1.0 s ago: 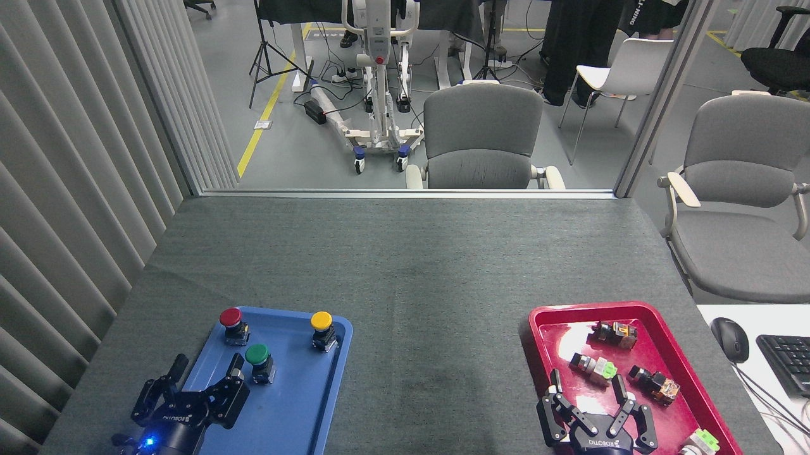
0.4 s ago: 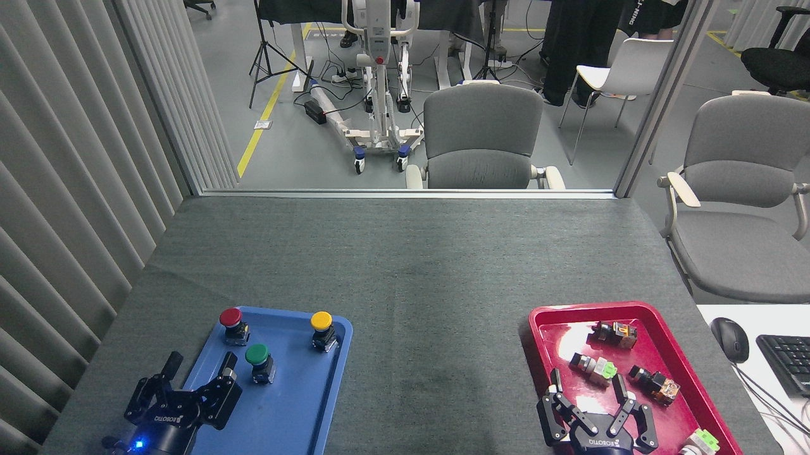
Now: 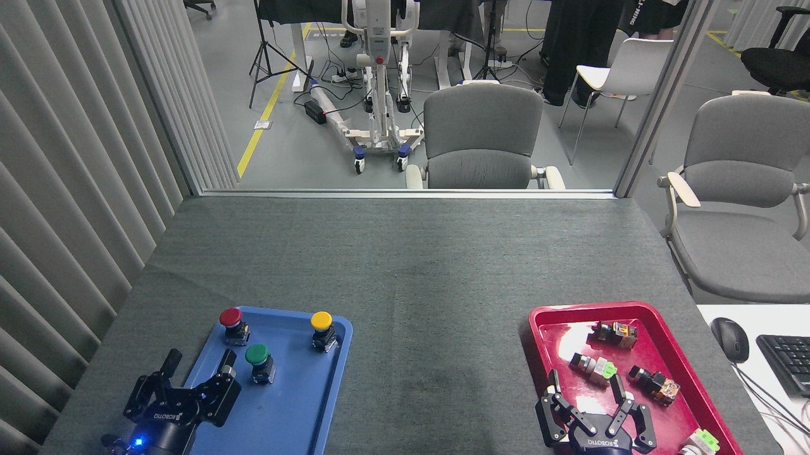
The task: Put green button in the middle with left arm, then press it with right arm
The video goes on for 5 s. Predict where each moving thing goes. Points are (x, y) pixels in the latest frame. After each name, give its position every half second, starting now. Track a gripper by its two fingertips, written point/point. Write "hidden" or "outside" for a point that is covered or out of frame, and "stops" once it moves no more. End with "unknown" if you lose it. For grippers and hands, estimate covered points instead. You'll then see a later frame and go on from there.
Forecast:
green push button: (259, 364) (259, 364) (259, 364) (259, 364) (259, 364) (259, 364) (267, 362) (327, 348) (444, 388) (444, 397) (444, 398)
robot's left gripper: (178, 346)/(228, 346) (178, 346)/(228, 346) (181, 350)/(230, 349) (190, 351)/(242, 355) (227, 372)/(276, 377) (241, 357)/(286, 362) (262, 354)/(270, 355) (330, 334)/(330, 334) (456, 377)/(457, 378) (428, 376)/(468, 407) (401, 353)/(445, 380)
robot's right gripper: (612, 373)/(555, 370) (614, 371)/(557, 368) (614, 370)/(557, 367) (614, 370)/(557, 366) (614, 370)/(556, 366) (613, 369)/(556, 366) (615, 369)/(557, 366) (617, 369)/(559, 365) (617, 369)/(559, 366) (609, 367)/(552, 365) (559, 356)/(516, 360)

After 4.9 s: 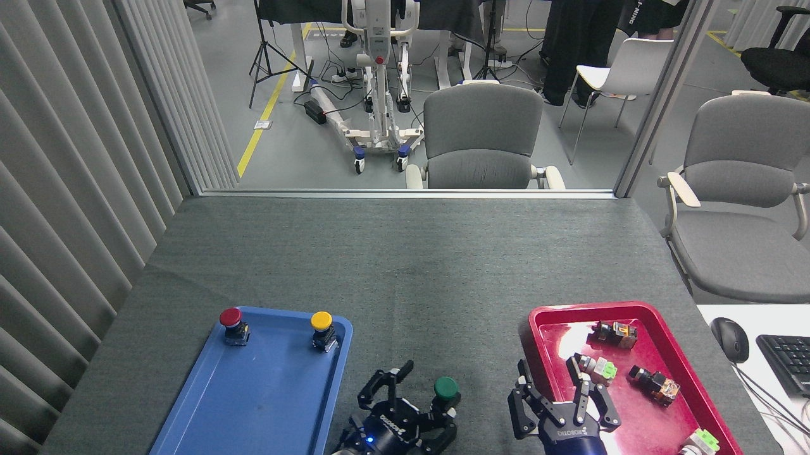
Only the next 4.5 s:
robot's left gripper: (414, 357)/(458, 386) (254, 340)/(305, 350) (197, 357)/(250, 360) (169, 354)/(224, 352) (160, 360)/(215, 356) (141, 366)/(197, 359) (127, 359)/(184, 352) (129, 362)/(187, 356) (126, 376)/(183, 370) (125, 376)/(182, 369)
robot's right gripper: (566, 356)/(523, 359) (495, 347)/(463, 355) (459, 364)/(459, 364) (451, 377)/(451, 377) (448, 388)/(448, 388) (451, 365)/(450, 365) (537, 354)/(484, 359) (585, 376)/(529, 374) (593, 381)/(536, 380) (588, 381)/(531, 380)

